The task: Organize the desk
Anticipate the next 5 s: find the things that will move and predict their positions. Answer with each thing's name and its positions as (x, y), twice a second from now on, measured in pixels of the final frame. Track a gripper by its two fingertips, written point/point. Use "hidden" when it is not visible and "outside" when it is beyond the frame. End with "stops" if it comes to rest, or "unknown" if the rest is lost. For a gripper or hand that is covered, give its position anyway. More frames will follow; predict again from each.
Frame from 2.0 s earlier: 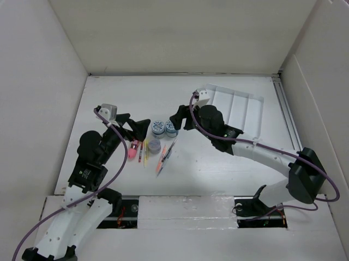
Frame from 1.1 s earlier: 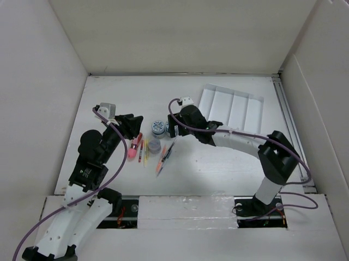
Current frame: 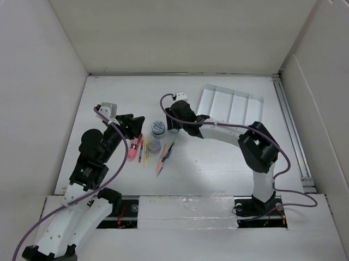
blue jar with splash lid: (173, 125) (212, 93) (223, 100) (241, 100) (241, 101) hidden (242, 99) stops
blue jar with splash lid: (158, 129) (158, 129) (158, 129) (158, 129) (158, 129) (158, 129) (158, 129) (158, 129) (159, 128) (205, 100) (237, 113)
robot's left gripper: (133, 114)/(143, 116) (134, 115)/(144, 117) (134, 115)/(144, 117) (135, 115)/(145, 117) (135, 115)/(145, 117) (133, 115)/(141, 116) (121, 115)/(131, 114) (122, 115)/(133, 114) stops
robot's right gripper: (169, 122)/(181, 119) (209, 87)/(221, 90) (223, 93)/(234, 98) (243, 91)/(253, 99) (241, 92)/(251, 99) (216, 92)/(216, 92) (157, 125)/(172, 120) (150, 130)/(165, 124) (152, 127)/(164, 123) (199, 92)/(210, 97) (239, 104)/(248, 113)

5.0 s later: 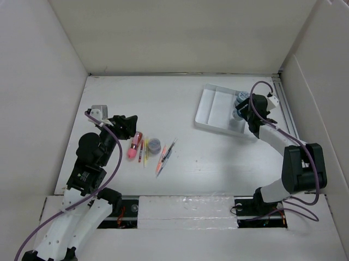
blue jar with splash lid: (239, 114) (239, 119) (237, 121) (237, 121) (237, 121) (237, 121) (237, 121) hidden (237, 121) stops
small clear jar of clips: (154, 146) (154, 146) (154, 146) (154, 146) (154, 146) (154, 146) hidden (220, 102) (254, 103) (255, 106) (256, 107)
robot's right gripper: (240, 105)/(248, 114) (239, 109)/(249, 119) (218, 105)/(223, 108) (157, 137)/(171, 131) (144, 145)/(158, 138) (150, 145)/(160, 140) (161, 119)/(172, 118) (223, 94)/(232, 100) (256, 95)/(261, 105) (259, 97)/(264, 107) (258, 98)/(264, 109)

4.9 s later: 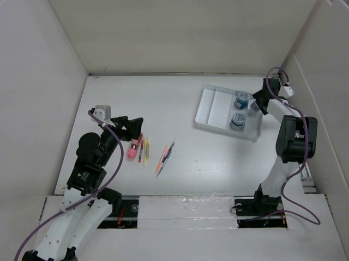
pink-capped tube: (135, 145) (135, 145) (135, 145) (135, 145) (134, 145) (131, 144) (131, 143) (136, 138) (153, 113) (202, 99) (222, 104)
robot's left gripper: (127, 116)/(142, 118) (130, 116)/(139, 117) (128, 116)/(135, 116) stops
robot's right gripper: (258, 98)/(265, 109) (245, 95)/(249, 100) (167, 113)/(172, 115) (140, 134)/(147, 134) (134, 146)/(142, 146) (127, 146)/(137, 145) (125, 144)/(134, 144) (129, 146)/(136, 146) (144, 113)/(149, 115) (200, 99)/(206, 103) (220, 103)/(226, 107)

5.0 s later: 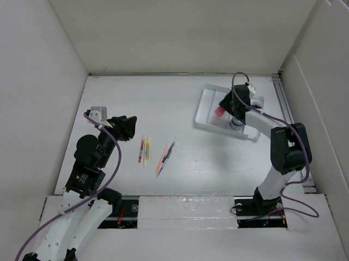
pink-capped tube: (224, 104) (217, 109) stops
short yellow highlighter: (147, 148) (147, 148) (147, 148) (147, 148) (148, 148) (150, 147) (156, 141) (168, 123) (190, 115) (209, 109) (200, 112)
robot's right gripper: (221, 103)/(227, 107) (219, 101)/(229, 109) (179, 121)/(179, 121) (152, 137)/(157, 136) (147, 146)/(152, 146) (149, 145)/(153, 145) (154, 143)/(155, 143) (168, 118)/(169, 118) (205, 99)/(206, 100) (208, 105)/(213, 108) (167, 125)/(167, 125)

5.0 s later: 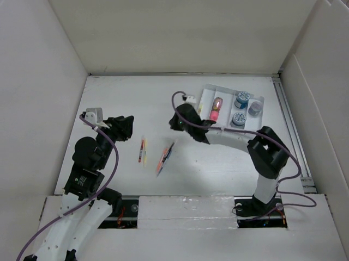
thin yellow pen: (145, 153) (145, 153) (145, 153) (149, 151) (151, 149) (164, 122) (202, 106) (207, 109) (206, 111) stops
robot's right gripper: (171, 122)/(171, 122) (145, 148)/(151, 147) (144, 153)/(149, 152) (148, 150)/(151, 150) (150, 149)/(151, 149) (163, 121)/(163, 121) (204, 102)/(204, 103) (206, 104)/(211, 107) (185, 111)/(185, 111) (145, 148)/(150, 147) (139, 148)/(145, 147)

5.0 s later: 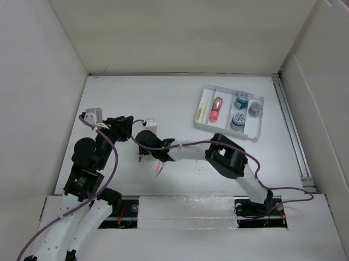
red pen: (141, 150) (147, 148) (165, 133) (200, 106) (207, 107) (208, 111) stops
robot's left gripper: (124, 116)/(132, 116) (124, 116)/(132, 116) (124, 116)/(132, 116) (125, 116)/(133, 116) (125, 116)/(133, 116) (126, 116)/(136, 116) (132, 117)/(140, 118) (133, 126)/(141, 129) (133, 134)/(141, 136) (131, 135)/(140, 137) (130, 135)/(140, 138)
robot's right gripper: (140, 147)/(145, 146) (150, 144)/(151, 144) (165, 133)/(165, 133) (198, 104)/(198, 104) (207, 104)/(211, 106) (183, 124)/(183, 124) (165, 159)/(170, 159) (161, 169)/(168, 170) (162, 166)/(168, 166) (163, 161)/(168, 161) (164, 163)/(168, 163)

